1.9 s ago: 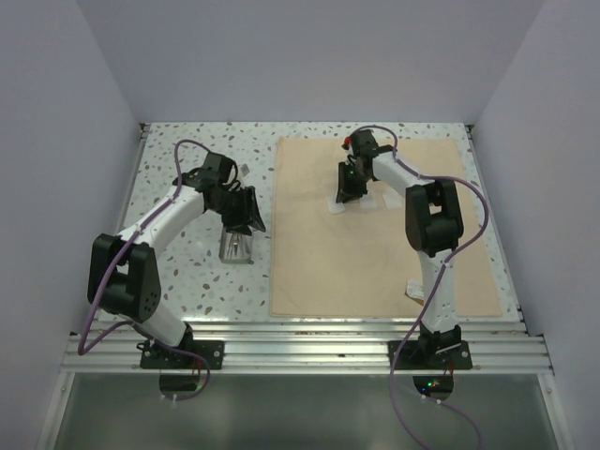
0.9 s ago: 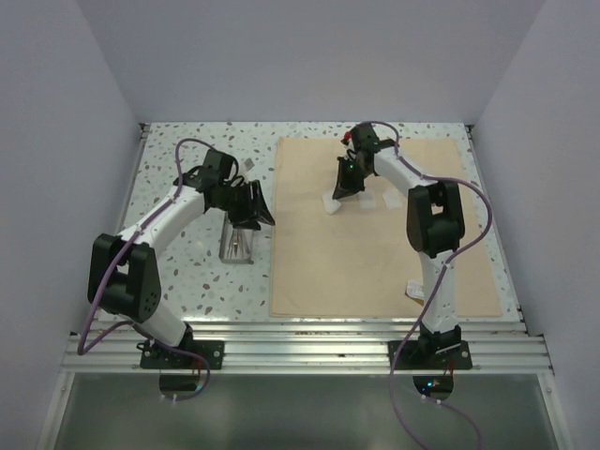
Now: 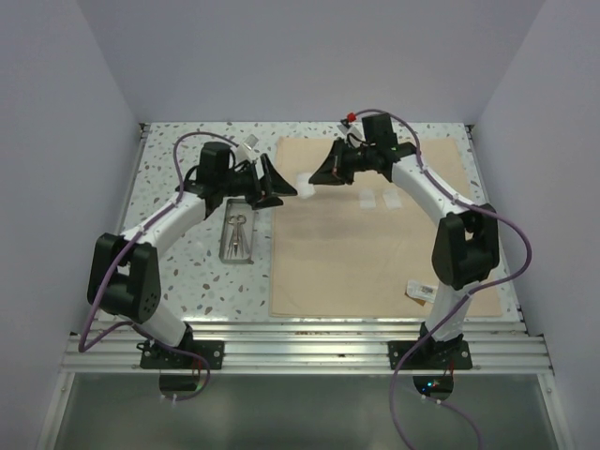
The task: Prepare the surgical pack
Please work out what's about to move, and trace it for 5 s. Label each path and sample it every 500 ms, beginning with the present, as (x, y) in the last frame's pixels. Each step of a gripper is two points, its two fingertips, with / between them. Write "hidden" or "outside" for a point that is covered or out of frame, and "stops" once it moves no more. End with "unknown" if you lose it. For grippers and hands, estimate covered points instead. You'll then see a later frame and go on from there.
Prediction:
white gauze square: (306, 186) (292, 194) (272, 204) (246, 221) (241, 223) stops
robot's left gripper: (283, 202)/(296, 192) (286, 197)/(295, 190) (275, 196)/(275, 196) (240, 224)/(240, 224) (241, 212)/(241, 212) (239, 220)/(239, 220) (228, 220)/(240, 218) (225, 201)/(242, 197) (244, 214)/(259, 210) (250, 215)/(265, 211) (252, 214)/(267, 210)
robot's right gripper: (309, 182)/(309, 182) (296, 189)/(296, 189) (297, 188)/(305, 193) (315, 204)/(325, 207) (316, 207)/(325, 209) (317, 208)/(326, 210) (332, 198)/(342, 200) (366, 195)/(378, 199) (368, 197)/(379, 200) (365, 197)/(371, 198) (368, 195)/(368, 195)

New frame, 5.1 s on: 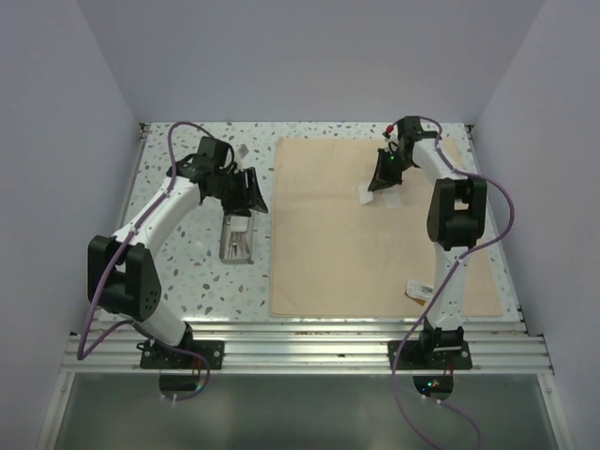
white gauze square: (366, 194) (378, 196) (385, 197) (388, 195) stops
robot's right gripper: (370, 190)/(370, 190) (381, 193)/(381, 193) (390, 196)/(390, 196) (392, 191)/(392, 191) (396, 194)/(396, 194) (395, 195)/(395, 195) stops

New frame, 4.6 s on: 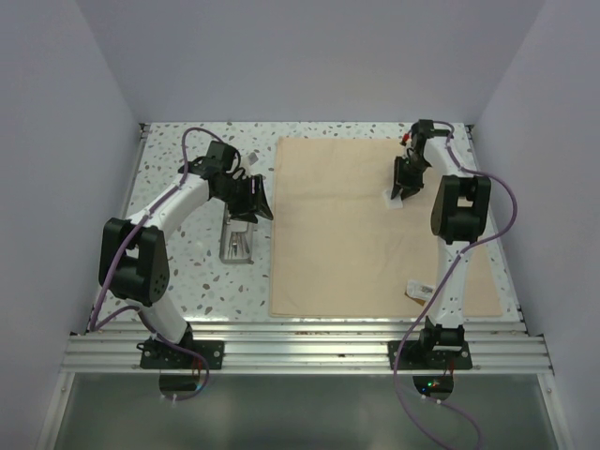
white gauze square: (393, 199) (390, 196) (384, 188) (323, 181) (300, 182) (287, 197) (271, 205) (255, 212) (244, 218) (241, 220) (238, 222)
white gauze square: (392, 200) (390, 197) (384, 189) (323, 183) (300, 184) (287, 198) (271, 205) (255, 213) (244, 219) (241, 221) (238, 222)
robot's left gripper: (259, 221)/(273, 217) (259, 221)/(273, 217) (266, 215)/(281, 210) (281, 203)/(294, 192) (285, 195)/(296, 184) (286, 192)/(296, 181) (289, 192)/(294, 187) (278, 198)/(278, 198) (248, 208)/(248, 208) (243, 211)/(243, 211) (237, 214)/(237, 214)
robot's right gripper: (392, 198)/(399, 200) (396, 199)/(396, 199) (387, 183)/(387, 183) (322, 176)/(322, 176) (303, 177)/(303, 177) (295, 188)/(295, 188) (295, 190)/(295, 190) (296, 186)/(302, 188) (324, 196)/(331, 197) (332, 196)/(339, 198) (334, 199)/(341, 201)

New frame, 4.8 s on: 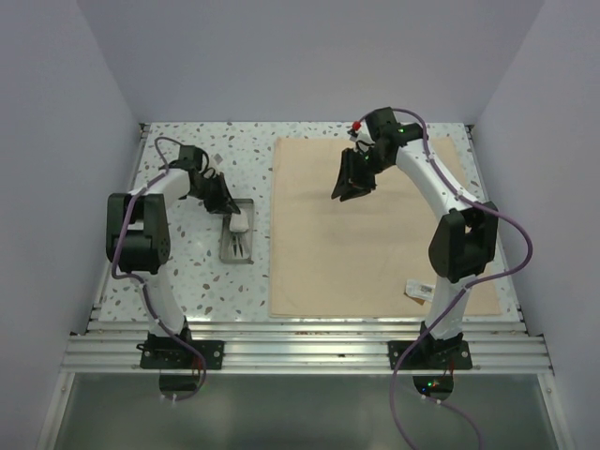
clear printed packet: (427, 292) (427, 292) (427, 292) (427, 292) (427, 292) (427, 292) (426, 291) (401, 274) (368, 252) (335, 230) (294, 228)
robot's left gripper: (239, 212)/(239, 212) (230, 214)/(240, 210) (230, 198)/(250, 191) (250, 217)/(272, 216) (253, 220)/(274, 220) (251, 219)/(273, 219) (251, 220)/(273, 219) (253, 220)/(275, 220) (291, 211)/(308, 209) (318, 224)/(333, 219) (323, 227)/(323, 227)
robot's right gripper: (333, 197)/(340, 199) (334, 202)/(341, 204) (362, 216)/(374, 220) (410, 265)/(431, 282) (417, 272)/(438, 297) (420, 276)/(436, 299) (423, 284)/(430, 294) (433, 269)/(433, 269) (381, 220)/(381, 220) (337, 214)/(337, 214) (329, 214)/(338, 217)

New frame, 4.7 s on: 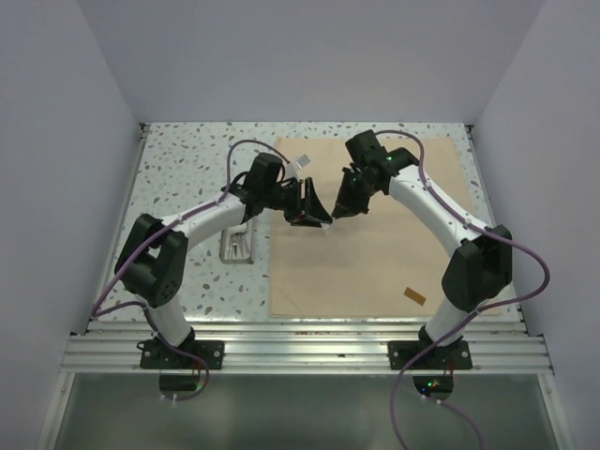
clear printed packet: (325, 224) (276, 230) (238, 238) stops
robot's left gripper: (322, 224)/(331, 221) (298, 223)/(298, 223) (242, 229)/(242, 229) (234, 244)/(244, 237) (225, 235)/(243, 226) (245, 237)/(262, 232) stops
robot's right gripper: (334, 216)/(334, 216) (333, 203)/(351, 210) (357, 216)/(377, 224) (361, 221)/(381, 228) (396, 261)/(416, 275) (411, 278)/(420, 300) (414, 279)/(419, 299) (414, 287)/(417, 304) (415, 287)/(416, 297) (424, 274)/(426, 281) (415, 279)/(423, 296)

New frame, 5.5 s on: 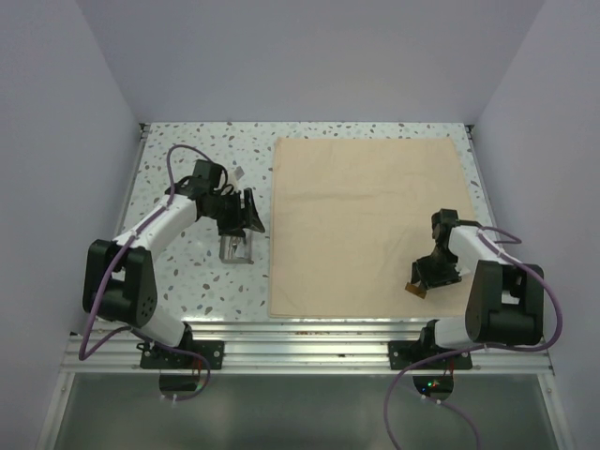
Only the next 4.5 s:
small brown strip: (415, 291) (414, 291) (414, 291) (414, 291) (409, 279) (406, 272) stops
robot's right gripper: (414, 284)/(418, 293) (415, 286)/(417, 289) (414, 284)/(415, 287) (412, 284)/(415, 289) (411, 280)/(411, 280) (390, 240)/(390, 240) (398, 266)/(409, 277) (401, 261)/(410, 272) (400, 265)/(409, 276) (401, 268)/(408, 277)

